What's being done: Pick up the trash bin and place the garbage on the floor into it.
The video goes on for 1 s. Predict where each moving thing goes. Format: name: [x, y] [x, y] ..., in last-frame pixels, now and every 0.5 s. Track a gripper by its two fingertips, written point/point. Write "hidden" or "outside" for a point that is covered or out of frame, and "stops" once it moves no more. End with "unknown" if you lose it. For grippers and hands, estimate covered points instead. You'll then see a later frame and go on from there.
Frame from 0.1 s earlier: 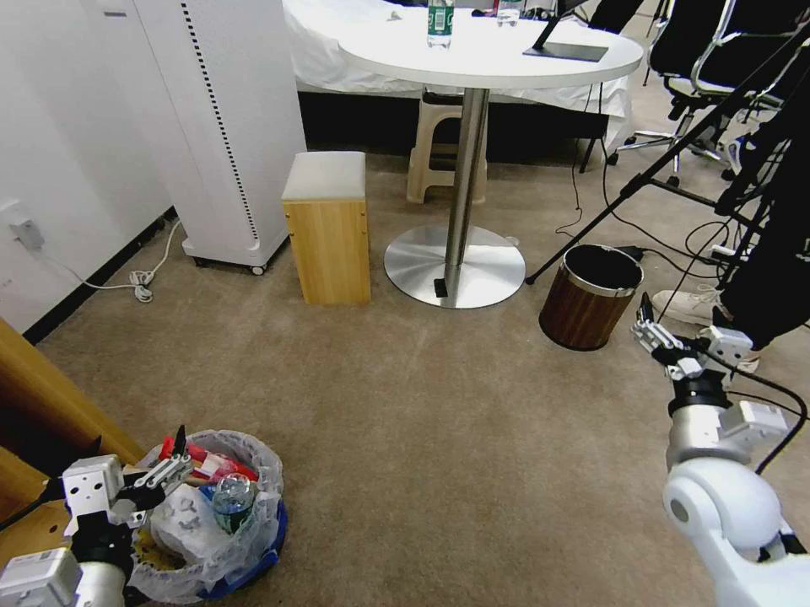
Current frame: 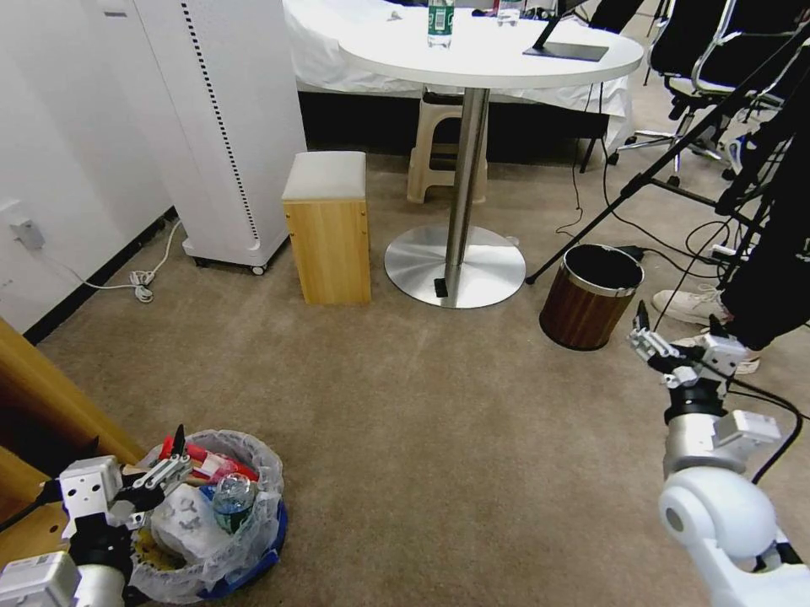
robot's left gripper: [99, 447]/[185, 432] [86, 459]/[175, 440] [86, 445]/[175, 427]
robot's right gripper: [712, 319]/[641, 305] [623, 356]/[566, 346] [613, 352]/[556, 341]

